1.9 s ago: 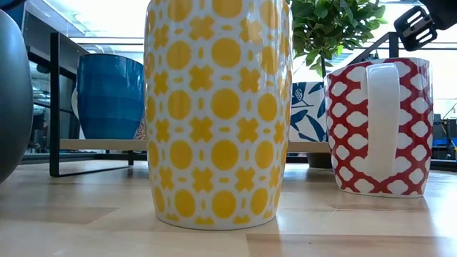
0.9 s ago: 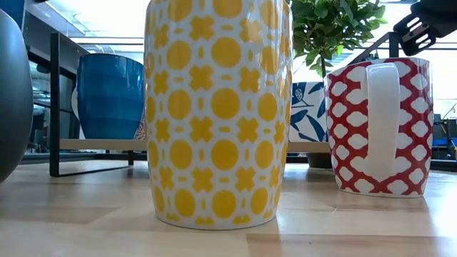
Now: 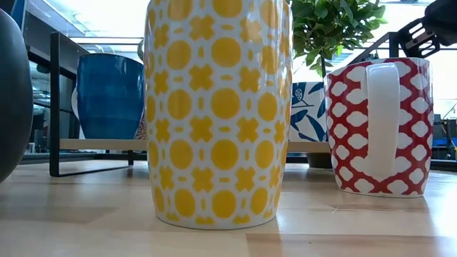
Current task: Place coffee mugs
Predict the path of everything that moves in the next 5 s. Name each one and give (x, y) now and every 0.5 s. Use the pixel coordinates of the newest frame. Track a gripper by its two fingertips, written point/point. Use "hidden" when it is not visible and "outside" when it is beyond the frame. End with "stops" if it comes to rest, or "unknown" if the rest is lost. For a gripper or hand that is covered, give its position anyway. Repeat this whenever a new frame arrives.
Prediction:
left gripper: (175, 25)/(186, 25) (214, 61)/(225, 61) (226, 80)/(236, 80) (232, 91)/(243, 91) (235, 96)/(248, 96) (233, 96)/(253, 96) (224, 68)/(248, 68) (219, 49)/(243, 49) (225, 57)/(249, 57) (234, 71)/(256, 71) (242, 83)/(262, 83)

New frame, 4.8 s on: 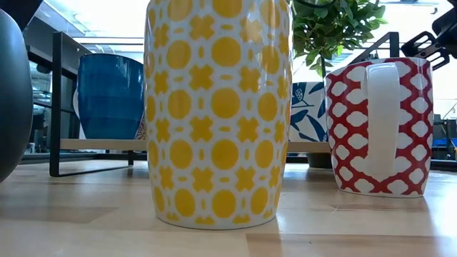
black mug: (9, 96) (9, 96) (9, 96) (9, 96) (9, 96) (9, 96) (9, 96) (9, 96) (9, 96) (24, 72) (50, 34)
left gripper: (239, 79)/(261, 79) (246, 90)/(265, 90) (249, 96)/(266, 96) (238, 82)/(259, 82) (228, 68)/(253, 68) outside outside (0, 54)/(14, 50) (0, 81)/(21, 78) outside outside

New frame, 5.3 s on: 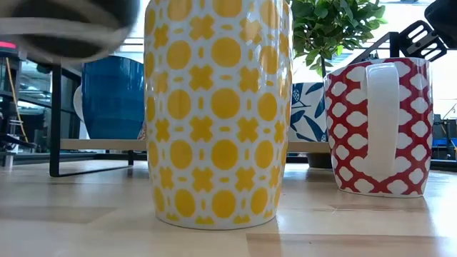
left gripper: outside outside (184, 41)/(194, 41) (196, 71)/(207, 71) (196, 77)/(212, 77) (196, 83)/(216, 83) (189, 64)/(216, 64) (182, 36)/(211, 36) outside outside outside

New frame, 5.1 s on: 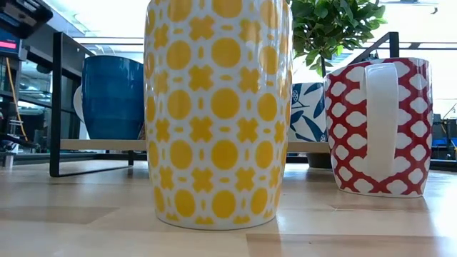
red and white patterned mug: (380, 127) (380, 127) (380, 127) (380, 127) (380, 127) (380, 126) (373, 120) (358, 108) (343, 96) (337, 94) (336, 96)
right gripper: outside outside outside (336, 90)/(354, 85) (343, 111)/(356, 109) (351, 122)/(360, 120) (348, 116)/(356, 114) (340, 105)/(348, 104) (333, 94)/(340, 93) (329, 93)/(336, 91) (329, 95)/(336, 94)

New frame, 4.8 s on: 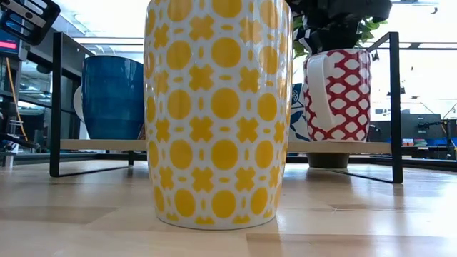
yellow patterned mug: (218, 104) (218, 104) (218, 104) (218, 104) (218, 104) (218, 104) (218, 104) (218, 104) (218, 104) (221, 104) (230, 104)
right gripper: (330, 94)/(337, 93) (327, 96)/(334, 95) (328, 96)/(335, 94) (327, 96)/(335, 95) (318, 92)/(330, 90) (300, 71)/(316, 69) outside outside (232, 35)/(248, 26) (236, 62)/(247, 55) (245, 64)/(253, 60)

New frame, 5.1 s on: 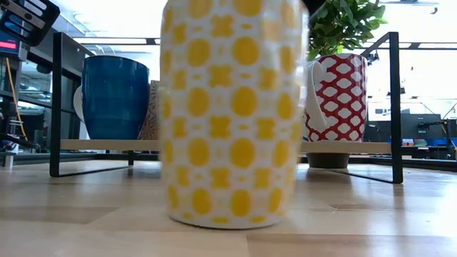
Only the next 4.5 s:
yellow patterned mug: (232, 104) (258, 106) (283, 108) (291, 109) (293, 85) (292, 47) (279, 48) (271, 52) (264, 58) (266, 80)
right gripper: (246, 64)/(254, 61) (264, 69)/(272, 66) (282, 73)/(290, 71) (288, 75)/(296, 73) (290, 55)/(297, 53) (290, 25)/(297, 24) (278, 28)/(285, 26) (271, 33)/(278, 31) (265, 40)/(272, 39) (265, 66)/(272, 65)

